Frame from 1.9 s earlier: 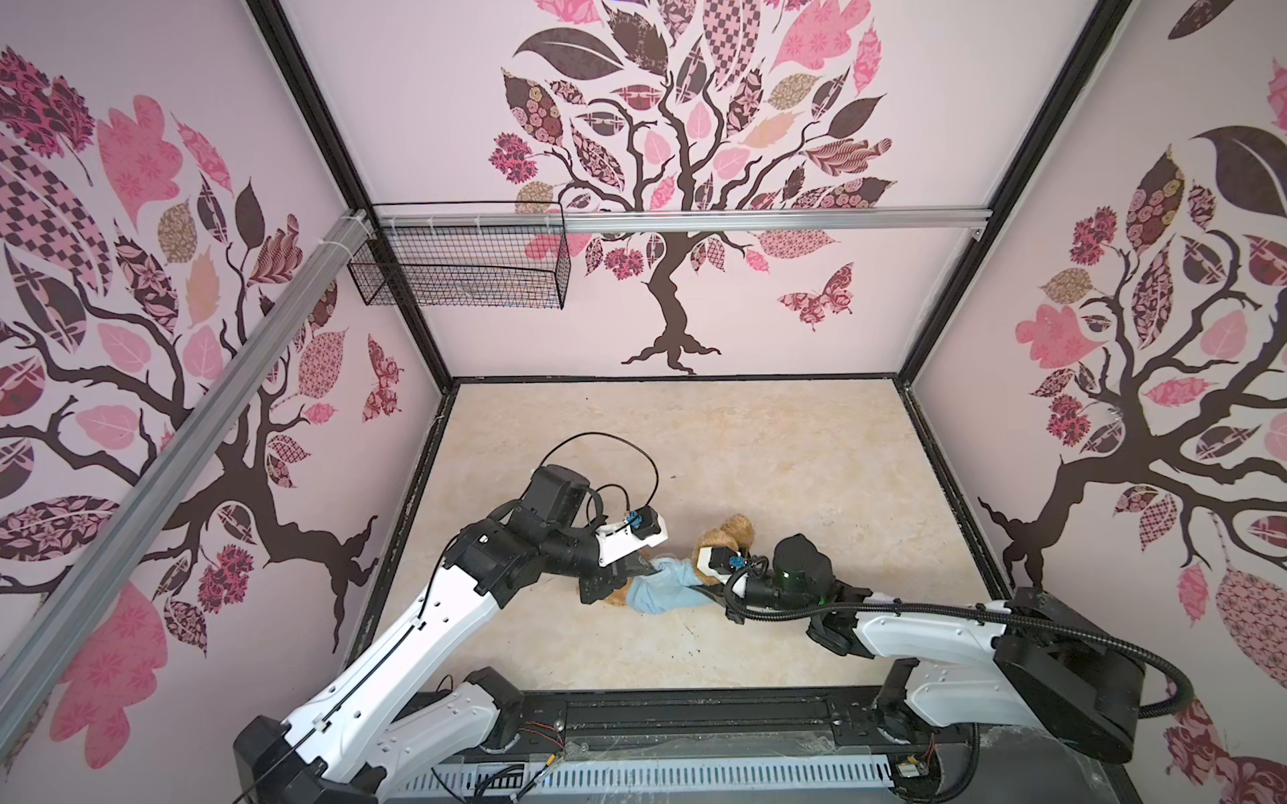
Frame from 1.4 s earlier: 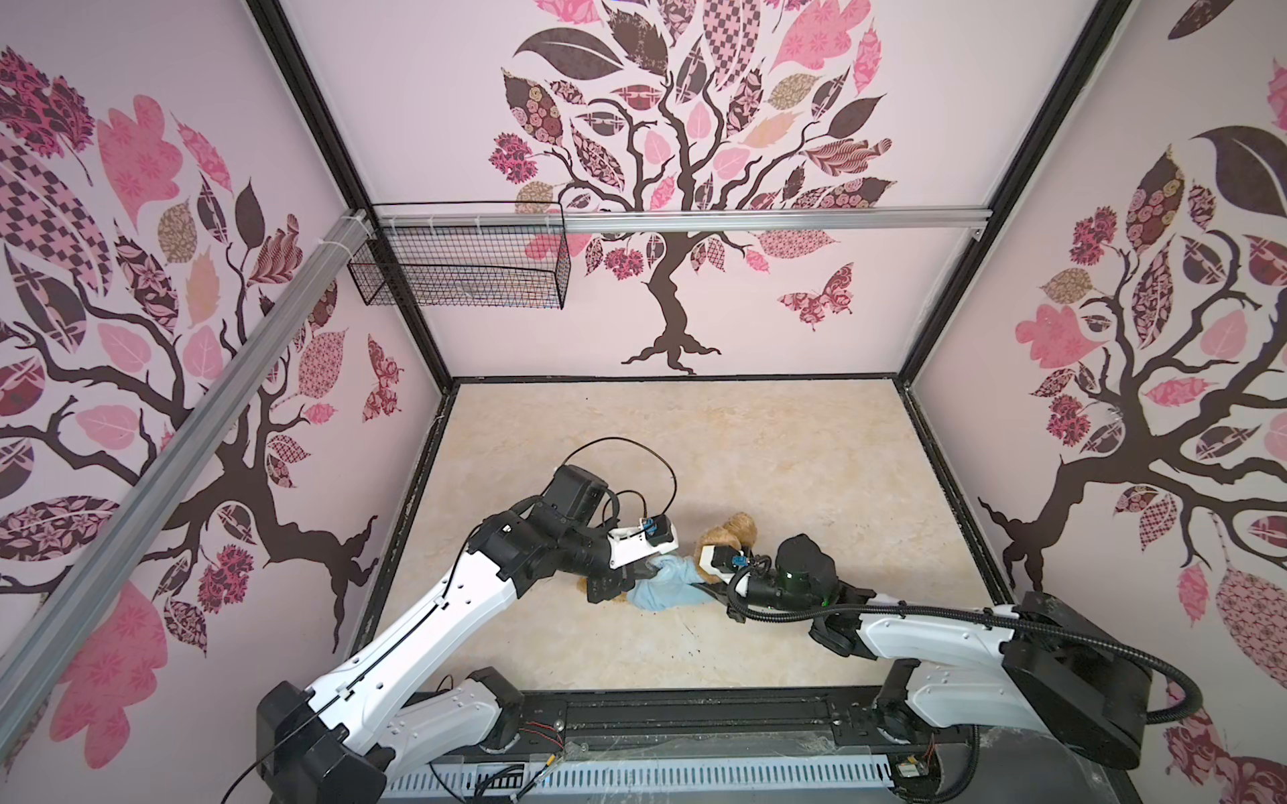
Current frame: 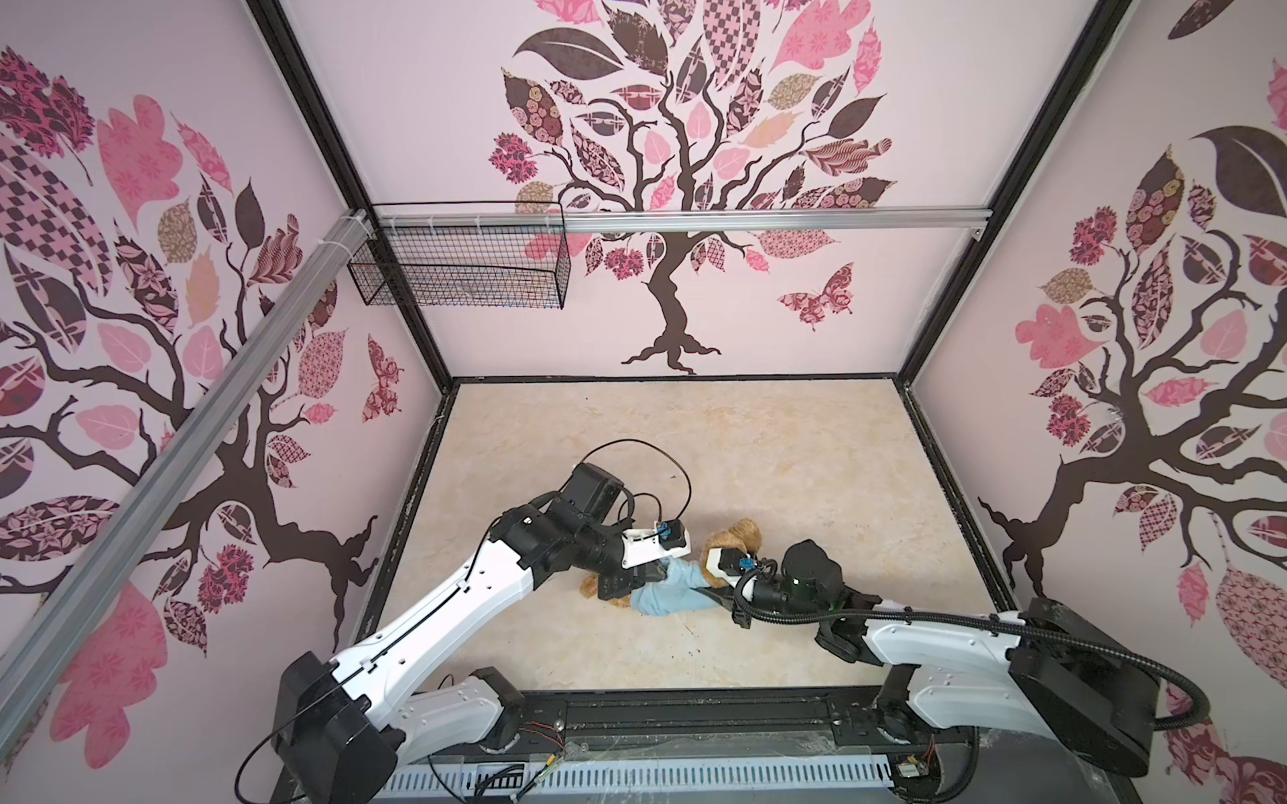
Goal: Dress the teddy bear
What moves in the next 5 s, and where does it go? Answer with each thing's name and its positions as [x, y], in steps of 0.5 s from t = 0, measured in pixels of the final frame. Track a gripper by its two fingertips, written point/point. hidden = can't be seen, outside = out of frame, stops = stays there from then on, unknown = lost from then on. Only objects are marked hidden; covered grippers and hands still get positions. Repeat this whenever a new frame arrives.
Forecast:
robot's left gripper: [663, 572]/[664, 579] [667, 563]/[668, 569] [672, 568]/[672, 581] [680, 563]/[679, 582] [690, 567]/[690, 570] [681, 534]/[681, 536] [667, 529]/[668, 530] [673, 554]/[673, 555] [654, 535]/[655, 536] [641, 552]/[646, 557] [653, 542]/[662, 556]
robot's right gripper: [688, 584]/[690, 574] [688, 584]/[690, 574] [688, 584]/[690, 574] [685, 583]/[687, 574] [693, 577]/[696, 570] [703, 562]/[706, 554] [703, 561]/[706, 553] [690, 578]/[699, 554] [698, 559]/[700, 554] [696, 569]/[697, 565] [696, 577]/[697, 572]

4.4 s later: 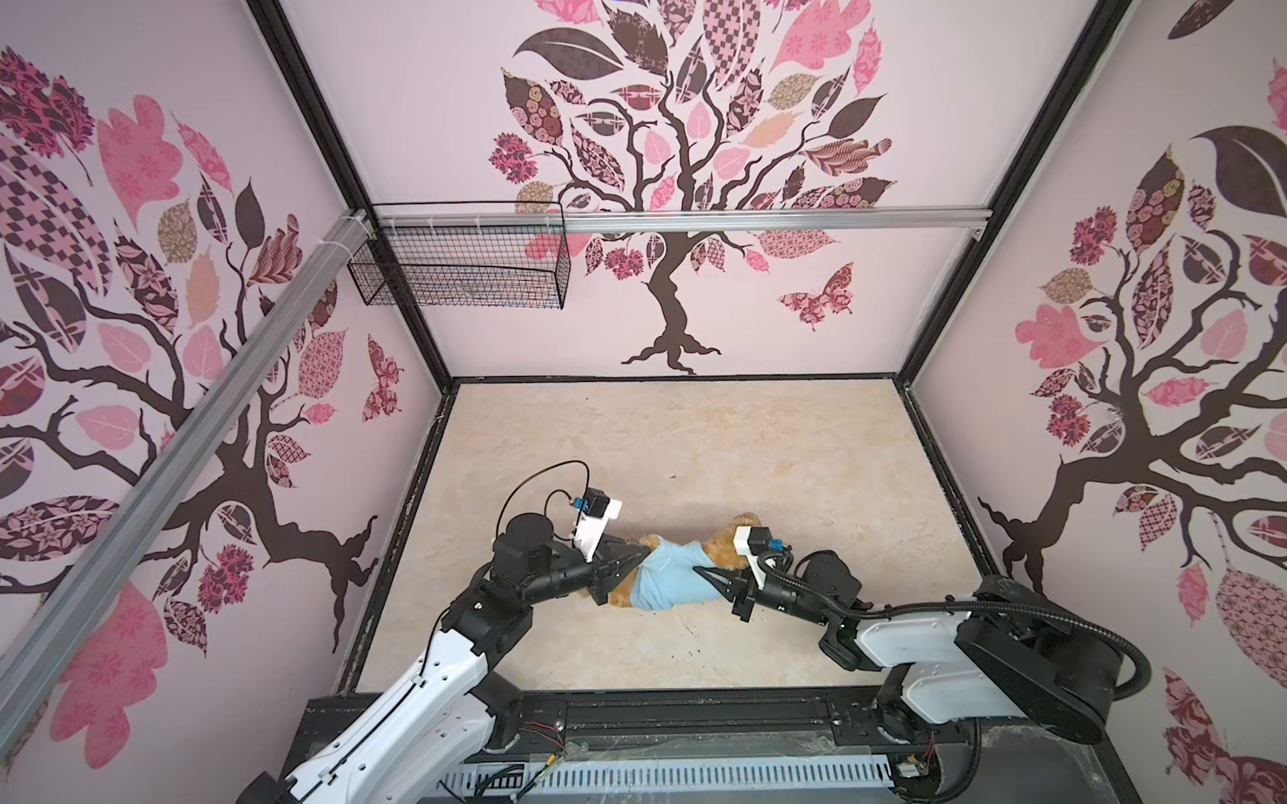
robot's left gripper: [646, 548]/[649, 550] [648, 544]/[657, 558] [660, 548]/[666, 557] [669, 554]/[675, 566] [658, 530]/[659, 530] [650, 549]/[655, 553] [659, 536]/[673, 554] [663, 552]/[672, 567] [666, 558]/[672, 569] [669, 563]/[670, 564] [659, 539]/[660, 540]
robot's right gripper: [695, 564]/[697, 559] [696, 576]/[698, 572] [696, 578]/[698, 573] [694, 578]/[695, 573] [705, 562]/[707, 558] [703, 569]/[705, 565] [694, 586]/[696, 581] [694, 586]/[696, 581] [694, 584]/[696, 580] [695, 582]/[697, 578] [711, 570]/[728, 556]

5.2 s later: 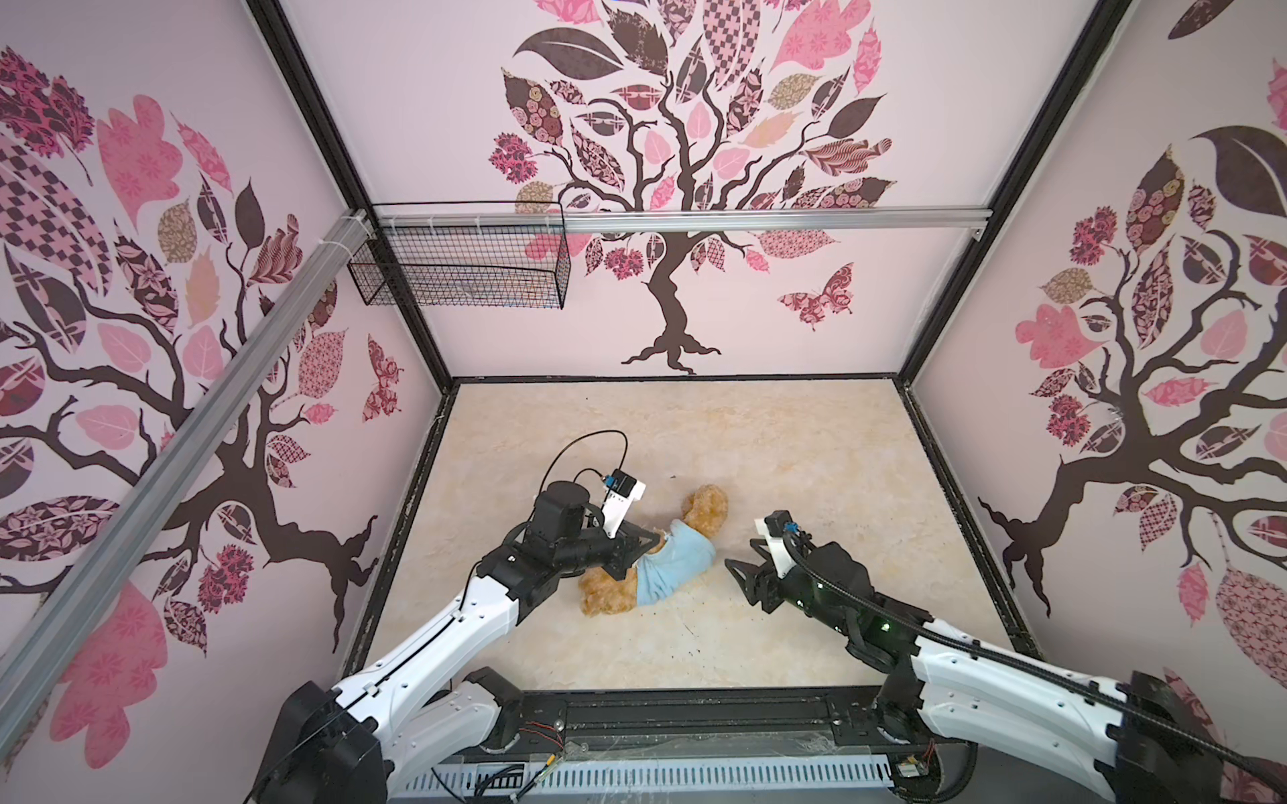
brown teddy bear: [656, 559] [658, 563] [660, 569] [656, 570] [654, 581] [651, 593] [652, 593] [656, 590] [658, 583] [659, 580] [661, 523]
light blue shirt: [672, 563] [674, 567] [666, 577] [661, 578] [662, 590] [666, 603] [668, 602] [675, 598] [674, 591] [674, 588] [674, 531]
robot's left gripper: [657, 538]/[658, 539] [660, 542]/[661, 543] [665, 546]/[666, 547] [665, 549]/[666, 549] [659, 558]/[660, 559] [661, 547]/[671, 564] [673, 570]/[673, 572] [677, 559]/[678, 560] [680, 556]/[680, 557] [675, 556]/[676, 556] [661, 491]/[662, 491]
robot's right gripper: [725, 563]/[749, 544] [674, 579]/[694, 538] [650, 564]/[662, 540] [654, 572]/[666, 551] [656, 581]/[661, 571] [659, 591]/[660, 585] [659, 595]/[664, 579] [666, 592]/[681, 558] [657, 572]/[670, 550] [663, 582]/[683, 555] [699, 543]/[727, 517]

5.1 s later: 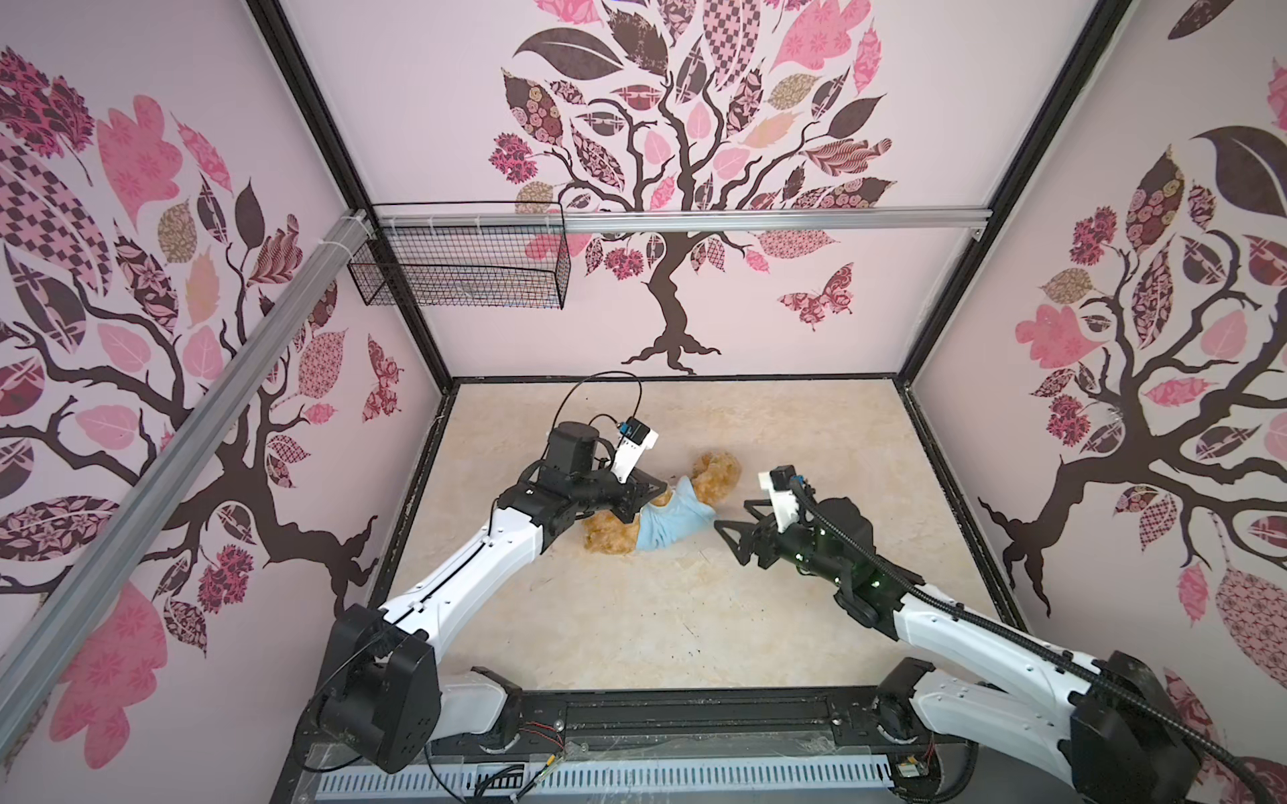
brown teddy bear: [662, 509] [677, 536] [684, 550] [684, 562] [686, 569] [686, 568] [683, 563] [678, 557] [673, 556] [670, 572] [670, 584]
light blue shirt: [674, 517] [685, 535] [688, 546] [695, 559] [702, 567] [699, 566] [695, 560] [690, 551] [685, 548] [682, 562] [684, 573]
robot's left gripper: [663, 485]/[664, 486] [681, 569]/[688, 575] [678, 577]/[697, 592] [647, 507]/[684, 523] [661, 530]/[696, 547] [677, 525]/[703, 529] [687, 532]/[695, 533] [687, 521]/[689, 526] [687, 524]/[689, 529] [686, 538]/[688, 545] [671, 548]/[683, 574]
robot's right gripper: [715, 523]/[744, 505] [735, 503]/[759, 498] [684, 532]/[695, 528] [701, 584]/[709, 581] [703, 585]/[710, 582] [705, 585]/[711, 583] [709, 583]/[721, 578] [735, 520]/[756, 499] [712, 532]/[736, 504] [703, 553]/[712, 539] [709, 573]/[710, 571]

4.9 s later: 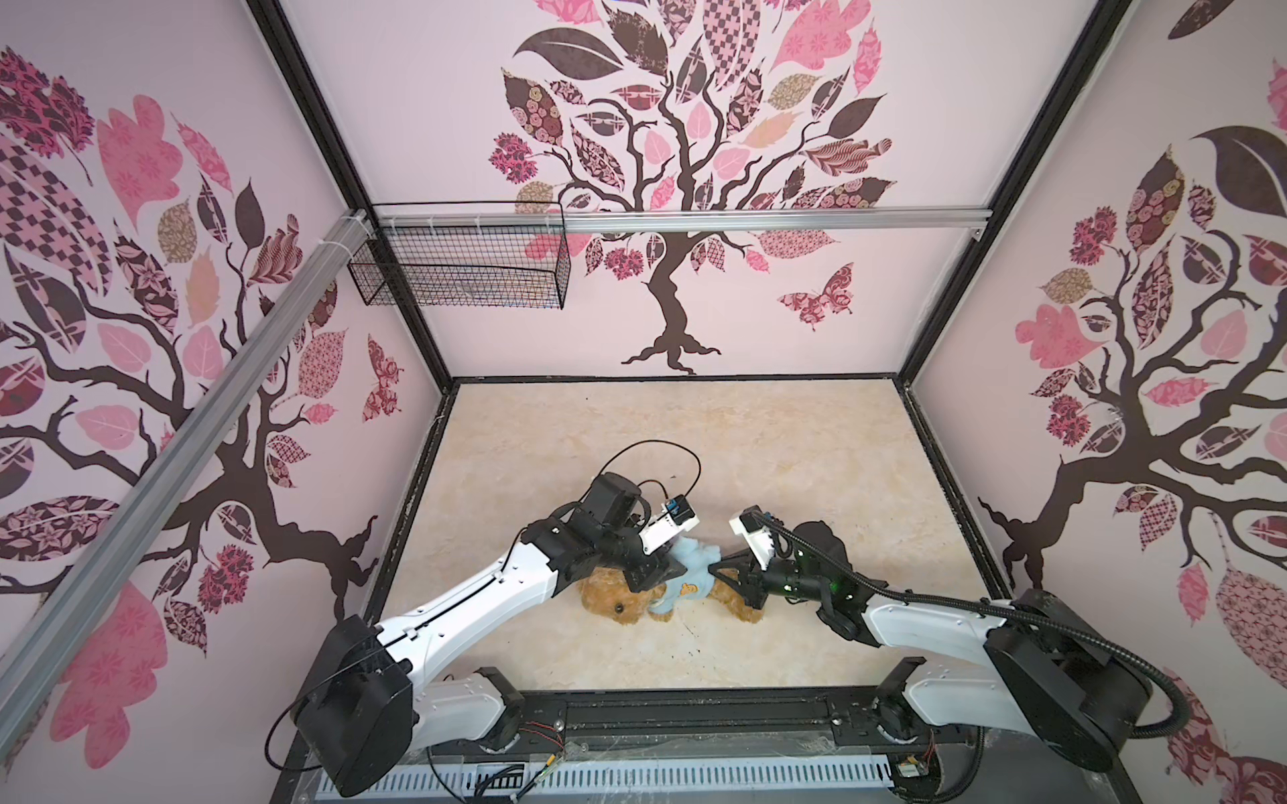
brown teddy bear: [670, 583] [670, 585] [674, 582] [674, 575] [673, 564] [670, 553] [670, 550] [672, 549] [679, 552] stops
light blue shirt: [684, 573] [686, 575] [688, 574] [688, 564] [686, 555] [682, 545] [681, 540] [682, 540] [689, 545] stops
robot's left gripper: [674, 550]/[684, 571] [672, 549]/[686, 577] [684, 546]/[695, 565] [684, 540]/[690, 546] [664, 505]/[691, 528] [688, 546]/[715, 573] [681, 549]/[704, 572] [690, 546]/[691, 548] [686, 544]/[687, 545] [692, 558]/[693, 559] [697, 564]/[698, 565]
robot's right gripper: [709, 569]/[710, 567] [709, 574]/[710, 572] [711, 576]/[713, 574] [716, 576]/[728, 563] [732, 562]/[739, 560] [722, 557]/[726, 559] [719, 553]/[724, 555] [721, 559]/[727, 561] [724, 558]/[740, 550] [713, 570]/[740, 550] [703, 567]/[730, 546]

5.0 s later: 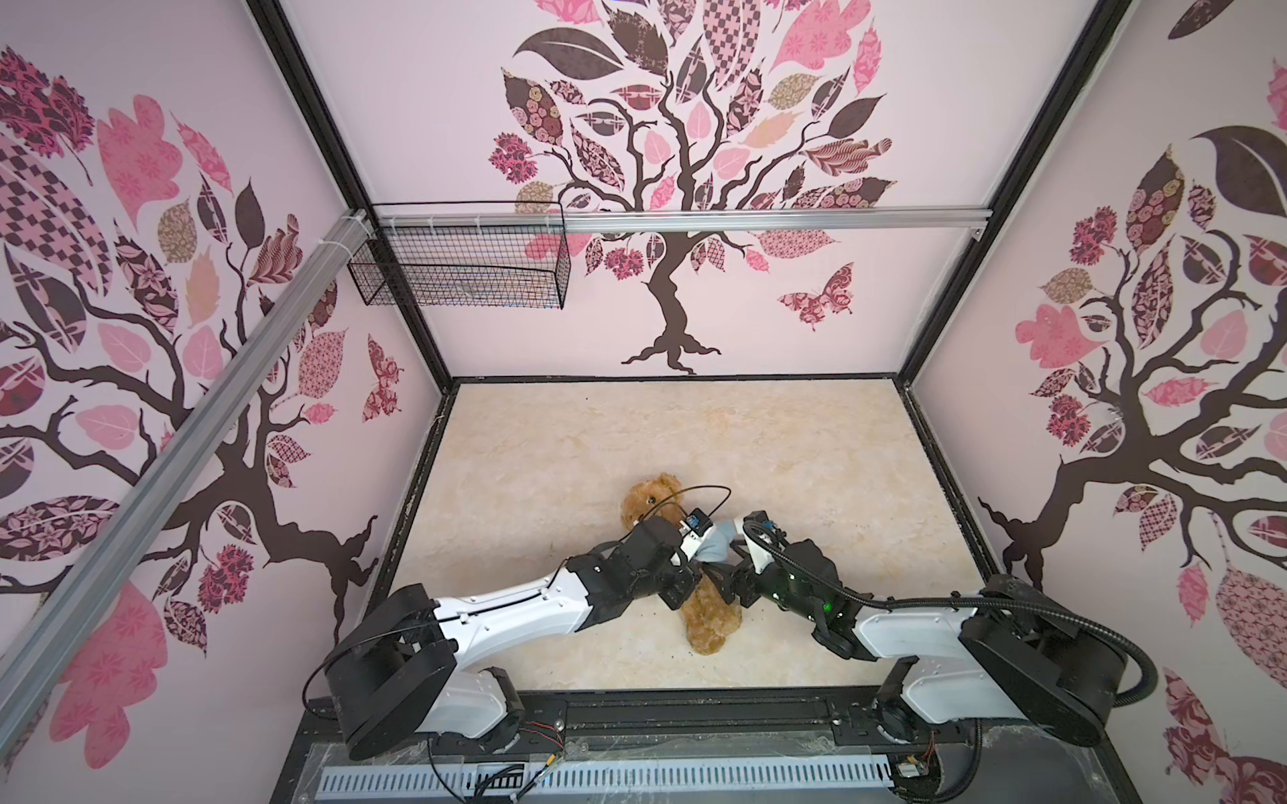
robot's left gripper: [698, 565]/[699, 566] [703, 563]/[705, 564] [705, 566]/[706, 567] [710, 564]/[711, 565] [713, 559]/[714, 560] [714, 566]/[715, 567] [716, 573]/[717, 574] [690, 543]/[711, 566] [671, 517]/[693, 556] [685, 542]/[693, 565] [678, 536]/[680, 540]
robot's right gripper: [702, 566]/[729, 545] [701, 547]/[726, 530] [705, 539]/[726, 528] [707, 535]/[728, 526] [715, 526]/[733, 521] [721, 521]/[736, 520] [725, 527]/[729, 526] [721, 524]/[723, 522] [705, 548]/[705, 544] [706, 551]/[706, 547] [729, 541]/[745, 515]

